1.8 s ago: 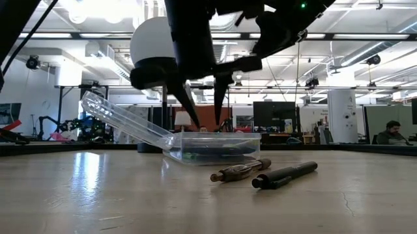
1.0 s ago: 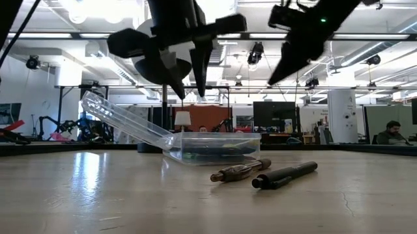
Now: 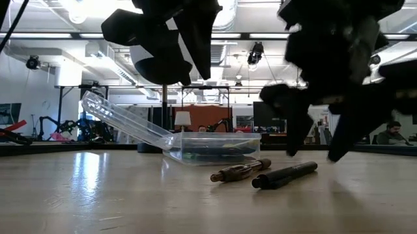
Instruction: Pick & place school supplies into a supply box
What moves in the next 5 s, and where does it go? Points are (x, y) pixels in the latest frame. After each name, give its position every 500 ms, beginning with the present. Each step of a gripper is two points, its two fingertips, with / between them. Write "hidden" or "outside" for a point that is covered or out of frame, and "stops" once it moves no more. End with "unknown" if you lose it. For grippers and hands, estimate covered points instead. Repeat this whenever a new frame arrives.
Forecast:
black pen: (285, 175) (285, 175) (290, 174) (287, 145) (257, 93) (227, 88) (221, 110) (216, 132) (212, 146) stops
robot's left gripper: (189, 83)/(205, 79) (190, 78)/(206, 72) (190, 78)/(206, 72) (197, 75)/(214, 67) (193, 62)/(211, 52) (193, 49)/(212, 34) (199, 81)/(219, 68) (212, 121)/(231, 111) (234, 57)/(252, 45) (239, 109)/(255, 103) (225, 148)/(254, 142)
robot's right gripper: (328, 157)/(292, 153) (334, 191)/(299, 184) (324, 191)/(320, 190) (323, 154)/(322, 153) (284, 93)/(283, 93) (242, 102)/(242, 102) (226, 121)/(233, 128) (232, 89)/(238, 97) (240, 94)/(247, 101) (247, 97)/(253, 103) (251, 97)/(256, 102)

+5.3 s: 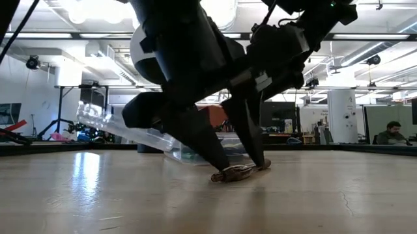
brown translucent pen: (241, 171) (231, 169) (251, 155) (270, 166) (274, 168) (274, 168) (276, 168) (285, 168) (279, 142) (269, 109) (250, 84)
robot's left gripper: (228, 174)/(257, 168) (224, 178)/(232, 178) (249, 156)/(252, 156) (242, 90)/(243, 90) (285, 110)/(296, 104) (261, 150)/(283, 143) (288, 173)/(310, 168) (268, 200)/(284, 203) (274, 194)/(277, 194) (264, 151)/(264, 151) (245, 78)/(245, 78)
robot's right gripper: (251, 98)/(256, 102) (252, 99)/(258, 103) (252, 98)/(258, 101) (259, 68)/(267, 72) (273, 81)/(280, 82) (282, 92)/(289, 93) (283, 94)/(290, 94) (284, 95)/(290, 95) (284, 96)/(291, 95) (284, 94)/(290, 94) (285, 80)/(292, 80)

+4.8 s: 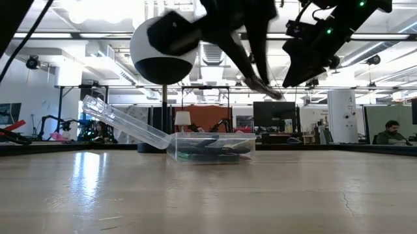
black pen: (209, 145) (209, 145) (210, 146) (211, 146) (211, 147) (211, 147) (211, 147) (211, 147) (221, 147) (229, 147) (230, 147)
brown translucent pen: (263, 89) (235, 100) (205, 138) (205, 142) (205, 145) (205, 145) (205, 145) (205, 145) (214, 145) (222, 145) (223, 145)
clear plastic supply box with hinged lid: (180, 136) (180, 136) (180, 136) (180, 136) (180, 136) (180, 136) (180, 136) (180, 136) (191, 136) (200, 137) (201, 137)
robot's left gripper: (262, 87)/(263, 87) (236, 98)/(237, 98) (202, 134)/(208, 134) (190, 86)/(204, 82) (145, 77)/(158, 77) (108, 83)/(122, 81) (75, 104)/(91, 102) (62, 128)/(79, 126) (83, 124)/(99, 119) (104, 139)/(118, 130) (95, 151)/(109, 142)
robot's right gripper: (284, 88)/(291, 87) (285, 73)/(292, 74) (289, 74)/(296, 74) (287, 74)/(294, 75) (276, 79)/(282, 81) (264, 82)/(270, 87) (256, 96)/(264, 103) (249, 106)/(257, 114) (255, 125)/(264, 133) (257, 142)/(267, 149) (255, 141)/(265, 148)

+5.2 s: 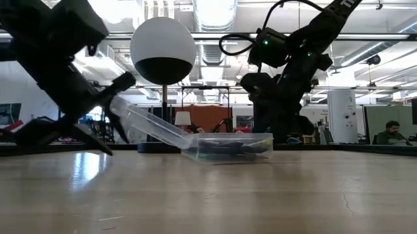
black pen: (229, 147) (238, 147) (246, 147) (253, 148) (249, 149) (241, 149) (206, 149) (163, 149) (146, 149) stops
brown translucent pen: (222, 145) (230, 145) (238, 145) (245, 146) (241, 146) (234, 146) (202, 146) (164, 146) (149, 146) stops
clear plastic supply box with hinged lid: (201, 136) (218, 137) (236, 138) (249, 142) (245, 144) (239, 144) (202, 143) (157, 143) (139, 143) stops
robot's left gripper: (112, 154)/(125, 145) (158, 115)/(168, 104) (194, 115)/(204, 105) (225, 131)/(236, 122) (212, 150)/(226, 141) (208, 155)/(221, 147) (168, 121)/(180, 116) (197, 54)/(206, 44) outside outside (120, 27)/(113, 13)
robot's right gripper: (254, 140)/(264, 147) (259, 143)/(267, 149) (259, 143)/(268, 150) (284, 126)/(291, 130) (278, 126)/(285, 132) (263, 138)/(270, 146) (271, 120)/(277, 124) (282, 65)/(283, 70) (349, 14)/(344, 26) outside/(357, 5) (361, 7)/(351, 21)

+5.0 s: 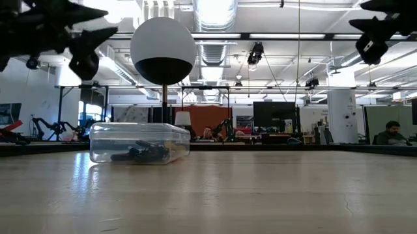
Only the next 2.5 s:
robot's left gripper: (120, 27)/(113, 13) (104, 50)/(99, 38) (108, 68)/(105, 56) (108, 91)/(105, 81) (105, 112)/(103, 104) (102, 124)/(100, 118)
robot's right gripper: (361, 7)/(351, 21) (350, 14)/(343, 26) (344, 33)/(336, 44) (332, 66)/(327, 75) stops

